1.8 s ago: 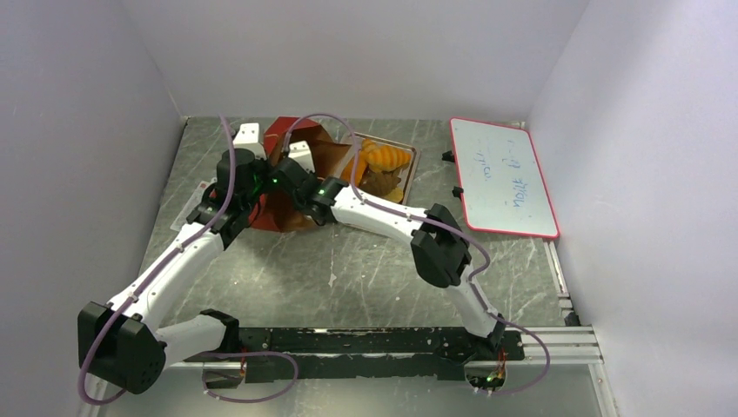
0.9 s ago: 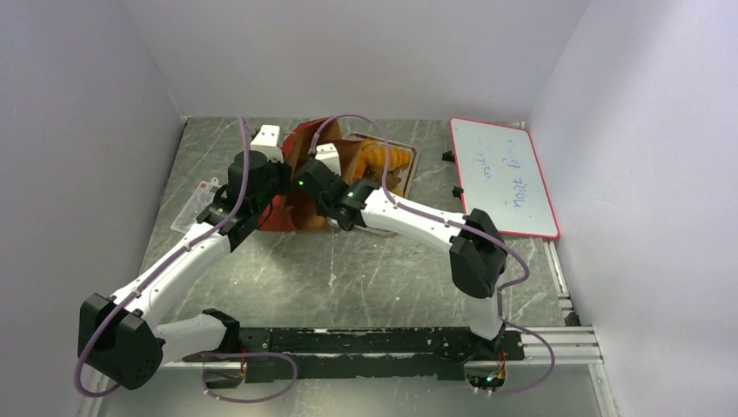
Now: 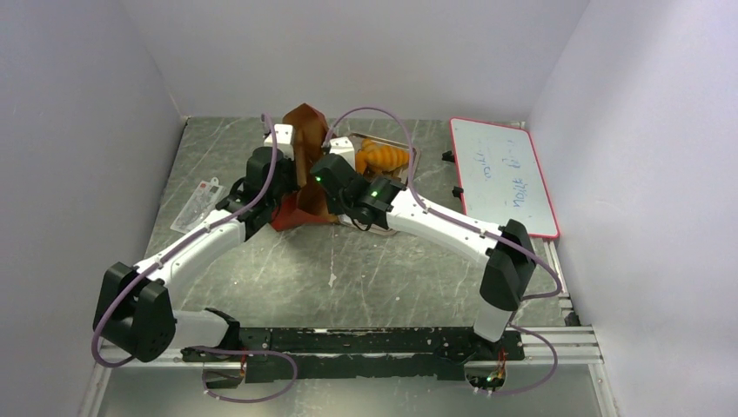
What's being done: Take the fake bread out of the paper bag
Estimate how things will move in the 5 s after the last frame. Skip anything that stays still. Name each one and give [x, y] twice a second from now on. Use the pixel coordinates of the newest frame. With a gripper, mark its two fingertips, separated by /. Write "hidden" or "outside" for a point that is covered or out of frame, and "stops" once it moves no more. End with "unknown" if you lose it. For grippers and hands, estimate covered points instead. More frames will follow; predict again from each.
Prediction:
red paper bag: [304, 173] [300, 166] [296, 159] [300, 160] [293, 166] [282, 174] [271, 177] [261, 179] [258, 181] stops
metal tongs with white handle: [324, 200] [322, 200] [319, 199] [319, 198] [315, 199] [309, 201] [301, 206] [292, 211] [286, 215] [281, 216] [274, 214]
robot's left gripper: [290, 166]/[291, 166] [264, 148]/[264, 148] [275, 141]/[276, 141] [289, 139]/[290, 139] [286, 143]/[286, 144] [280, 152]/[281, 152] [274, 159]/[274, 159] [266, 165]/[266, 165] [272, 177]/[272, 178] [274, 182]/[275, 182] [268, 184]/[272, 186]
robot's right gripper: [332, 199]/[337, 198] [330, 201]/[335, 200] [322, 202]/[326, 201] [331, 199]/[335, 199] [323, 194]/[330, 194] [309, 206]/[317, 205] [301, 210]/[311, 208] [290, 212]/[301, 211] [285, 221]/[297, 220] [281, 220]/[292, 220] [273, 218]/[280, 218]

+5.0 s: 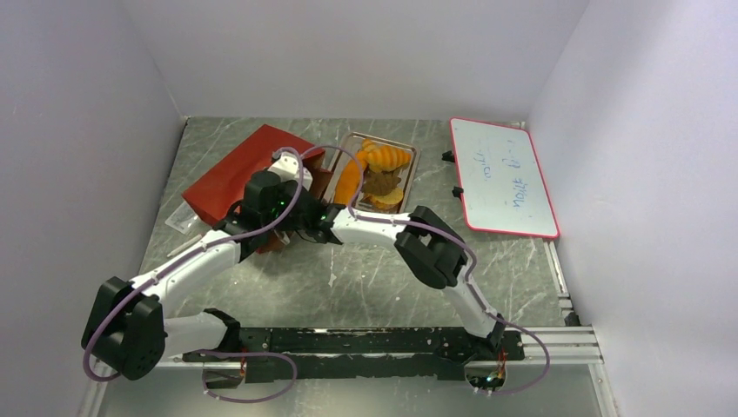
red paper bag: [255, 184] [261, 182] [270, 178] [280, 173] [287, 173] [292, 176] [296, 180] [300, 184] [300, 181] [305, 172] [312, 149]
metal tongs with white handle: [273, 214] [294, 212] [307, 204] [320, 197] [328, 198] [332, 208] [335, 219] [339, 231] stops
robot's left gripper: [269, 185]/[271, 186] [274, 184]/[274, 184] [281, 171]/[281, 171] [279, 169]/[280, 169] [278, 169]/[278, 169] [280, 169]/[281, 169] [299, 185]/[299, 185] [299, 194]/[299, 194] [299, 195]/[299, 195] [296, 191]/[296, 191] [269, 175]/[269, 175]
robot's right gripper: [271, 218]/[279, 218] [293, 215]/[299, 216] [326, 203]/[332, 205] [321, 200]/[327, 202] [322, 192]/[327, 194] [325, 196]/[330, 199] [334, 217]/[338, 220] [334, 231]/[339, 234] [336, 229]/[342, 230] [339, 240]/[345, 239] [341, 232]/[348, 230]

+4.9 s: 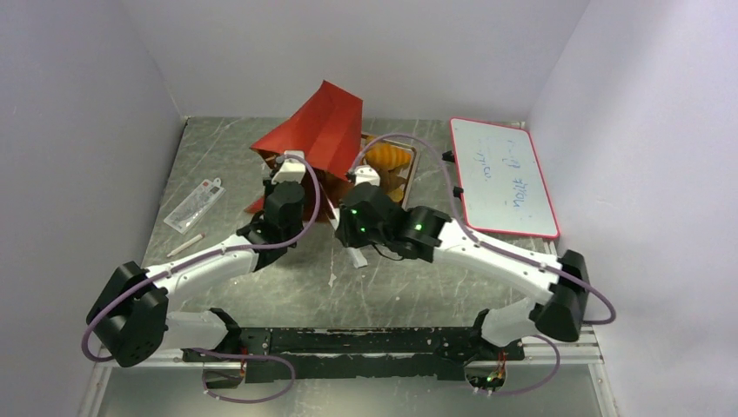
red paper bag: [311, 149] [315, 152] [301, 139] [294, 140] [296, 139] [299, 143] [291, 132] [269, 129] [250, 128] [250, 135] [251, 135]
metal tongs with white handle: [341, 232] [345, 228] [328, 220] [323, 214] [326, 213] [330, 219] [338, 228] [339, 240] [337, 257] [328, 265] [318, 259]
robot's left gripper: [271, 177]/[272, 177] [259, 163]/[259, 163] [240, 134]/[241, 134] [234, 128]/[234, 128] [228, 121]/[228, 121] [230, 117]/[230, 117] [239, 109]/[239, 110] [219, 111]/[220, 111] [218, 111]/[218, 111] [221, 118]/[222, 118] [221, 118]/[221, 118]
robot's right gripper: [339, 233]/[346, 231] [345, 235]/[352, 234] [330, 230]/[336, 228] [320, 227]/[326, 225] [328, 226]/[333, 225] [333, 234]/[338, 233] [341, 243]/[346, 241] [350, 263]/[355, 260] [344, 276]/[349, 273] [339, 280]/[344, 278] [316, 271]/[322, 270]

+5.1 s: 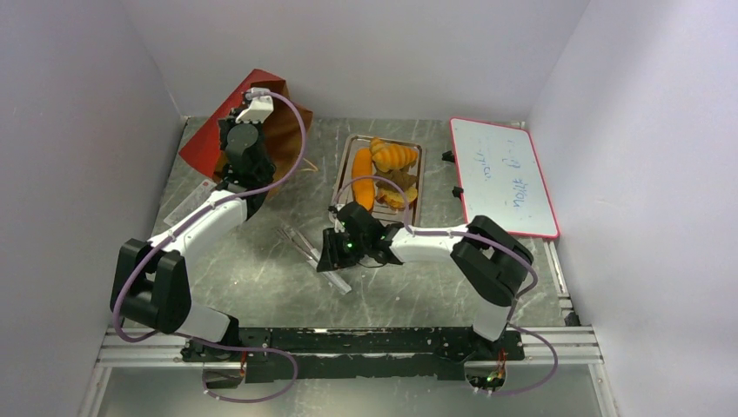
red paper bag: [250, 132] [254, 138] [254, 138] [254, 138] [254, 137] [256, 138] [256, 139] [258, 141] [261, 144] stops
metal tongs with white handle: [315, 257] [307, 258] [307, 258] [306, 259] [305, 258] [309, 251] [317, 240] stops
robot's right gripper: [318, 269]/[325, 268] [322, 263]/[332, 260] [317, 267]/[328, 261] [325, 274]/[336, 264] [329, 270]/[337, 262] [331, 257]/[331, 257] [324, 258]/[331, 253] [306, 249]/[334, 233] [320, 265]/[346, 247] [319, 263]/[343, 250] [315, 264]/[339, 252]

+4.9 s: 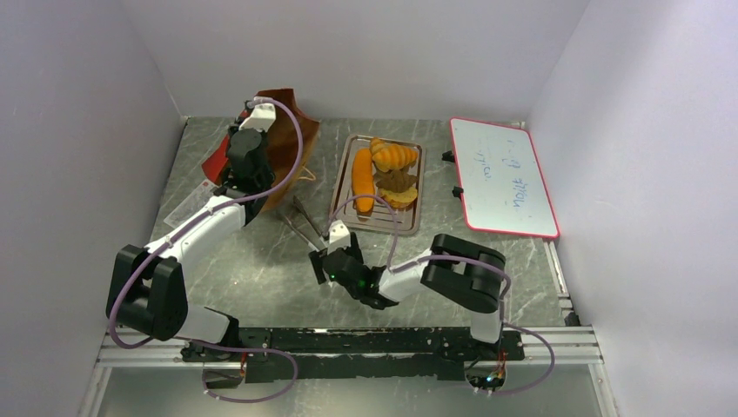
red paper bag: [264, 147] [264, 148] [263, 145] [264, 144] [270, 156] [275, 168] [277, 173] [279, 175] stops
metal tongs with white handle: [321, 243] [321, 246] [321, 252] [323, 246] [321, 228] [320, 210] [307, 211] [295, 208] stops
robot's left gripper: [232, 128]/[232, 128] [233, 128]/[233, 128] [236, 133]/[236, 133] [239, 141]/[240, 141] [252, 148]/[252, 148] [258, 160]/[258, 160] [258, 163]/[258, 163] [260, 159]/[261, 159] [263, 159]/[263, 159] [263, 158]/[263, 158] [268, 159]/[269, 160]
robot's right gripper: [316, 263]/[340, 251] [321, 260]/[331, 256] [327, 268]/[333, 265] [332, 265]/[338, 262] [329, 258]/[336, 255] [326, 232]/[333, 230] [318, 227]/[325, 227] [303, 219]/[311, 220] [302, 215]/[310, 217] stops

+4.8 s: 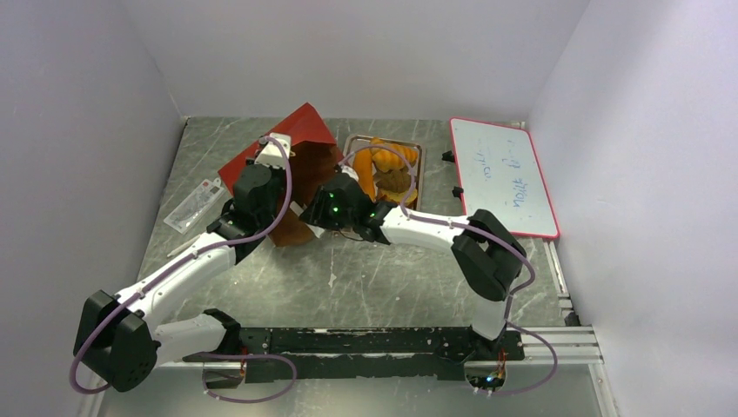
red paper bag: [283, 173] [284, 169] [282, 173] [279, 177] [272, 179] [265, 176] [257, 163] [250, 152] [247, 147] [249, 149] [250, 152]
metal tongs with white handle: [293, 205] [292, 202] [292, 206] [294, 210] [303, 209] [316, 208] [339, 207] [367, 202] [388, 201] [391, 207] [393, 212]
fake bread slice: hidden hidden hidden hidden hidden hidden [301, 167] [331, 159] [361, 158] [367, 167] [374, 175]
robot's left gripper: [265, 159]/[266, 159] [273, 162]/[273, 162] [275, 163]/[275, 163] [268, 161]/[268, 161] [261, 160]/[262, 160] [254, 156]/[254, 156] [251, 142]/[251, 142] [247, 136]/[247, 136] stops
robot's right gripper: [302, 217]/[311, 219] [299, 212]/[308, 214] [300, 216]/[304, 217] [304, 223]/[308, 224] [310, 218]/[314, 220] [324, 222]/[329, 224] [347, 218]/[351, 219] [372, 214]/[377, 216] [392, 217]/[397, 219] [396, 226]/[401, 229] [395, 225]/[400, 228]

